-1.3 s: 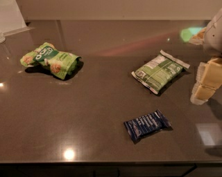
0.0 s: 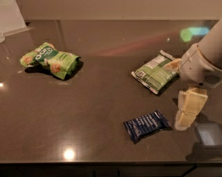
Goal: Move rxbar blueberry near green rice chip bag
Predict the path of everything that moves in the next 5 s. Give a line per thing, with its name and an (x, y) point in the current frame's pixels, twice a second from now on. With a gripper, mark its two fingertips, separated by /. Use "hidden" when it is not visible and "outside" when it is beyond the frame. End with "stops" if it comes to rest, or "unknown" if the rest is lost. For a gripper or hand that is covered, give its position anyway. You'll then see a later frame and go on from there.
blue snack bar: (147, 125) (147, 125) (147, 125) (147, 125) (147, 125) (148, 123) (146, 128) (132, 115) (117, 101) (112, 96) (107, 92)
robot gripper: (164, 68)/(180, 129) (152, 84)/(170, 145) (144, 94)/(164, 156) (142, 100)/(159, 153) (141, 111)/(149, 140) (142, 112)/(148, 131) (143, 114)/(146, 118) (131, 103)/(133, 106) (115, 88)/(117, 92) (102, 80)/(104, 83) (89, 71)/(91, 74)

